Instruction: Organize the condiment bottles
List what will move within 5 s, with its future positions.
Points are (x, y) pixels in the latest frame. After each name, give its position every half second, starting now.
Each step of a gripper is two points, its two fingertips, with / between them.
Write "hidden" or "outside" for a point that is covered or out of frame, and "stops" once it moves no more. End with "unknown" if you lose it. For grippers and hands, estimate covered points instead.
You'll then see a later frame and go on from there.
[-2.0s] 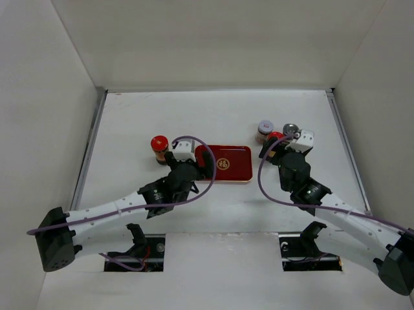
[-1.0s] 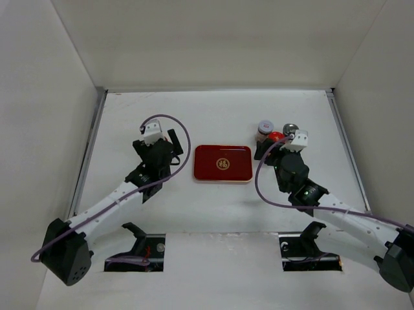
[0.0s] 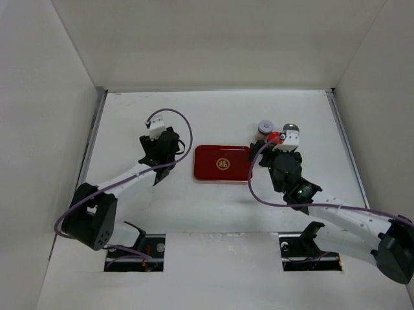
red-lidded sauce jar: (273, 146) (273, 146) (273, 146) (273, 146) (273, 146) (273, 146) (273, 146) (273, 145) (272, 145) (251, 145) (227, 148)
robot's left gripper: (153, 146)/(168, 141) (161, 143)/(178, 139) (194, 141)/(211, 141) (196, 141)/(212, 143) (195, 136)/(216, 136) (180, 138)/(204, 136) (159, 156)/(181, 151) (160, 160)/(181, 155) (159, 160)/(180, 155) (156, 161)/(177, 155) (153, 162)/(174, 155)
robot's right gripper: (252, 143)/(273, 144) (252, 143)/(274, 145) (262, 143)/(269, 143) (261, 142)/(272, 143) (258, 141)/(278, 144) (272, 136)/(295, 142) (268, 133)/(291, 137) (267, 137)/(288, 140) (267, 139)/(284, 141) (248, 138)/(266, 138) (219, 138)/(235, 136)

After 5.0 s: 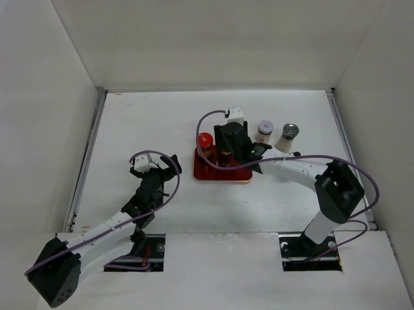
small white-lidded jar: (264, 132) (264, 132) (264, 132) (264, 132) (264, 132) (247, 142) (243, 147) stops
black-capped white shaker: (290, 165) (290, 165) (290, 165) (290, 165) (290, 165) (290, 165) hidden hidden hidden hidden (219, 167)
robot's right gripper: (219, 139)/(235, 136) (216, 133)/(237, 130) (256, 119)/(268, 121) (256, 123)/(276, 126) (258, 124)/(273, 126) (237, 133)/(253, 132) (236, 142)/(252, 142) (259, 130)/(280, 134) (283, 150)/(305, 157) (285, 156)/(299, 162) (222, 161)/(238, 159)

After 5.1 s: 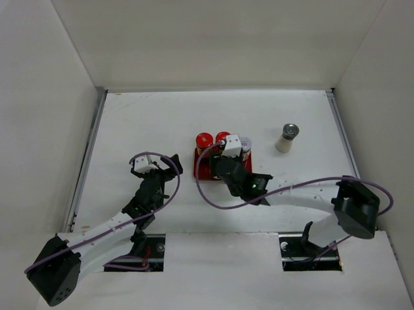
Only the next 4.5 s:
gray-capped white grinder: (287, 138) (287, 138) (287, 138) hidden (278, 143) (258, 155) (239, 164) stops
robot's left gripper: (155, 161)/(176, 154) (154, 161)/(175, 154) (155, 162)/(176, 156) (156, 163)/(177, 157) (157, 163)/(178, 157) (155, 164)/(176, 157) (154, 164)/(176, 157) (163, 159)/(185, 154) (167, 155)/(191, 151) (171, 155)/(195, 152)
robot's right gripper: (213, 159)/(228, 156) (202, 161)/(218, 156) (246, 134)/(266, 137) (280, 123)/(301, 130) (283, 127)/(298, 132) (263, 144)/(279, 146) (232, 154)/(248, 153) (230, 143)/(252, 142) (284, 138)/(302, 149) (282, 139)/(299, 151)

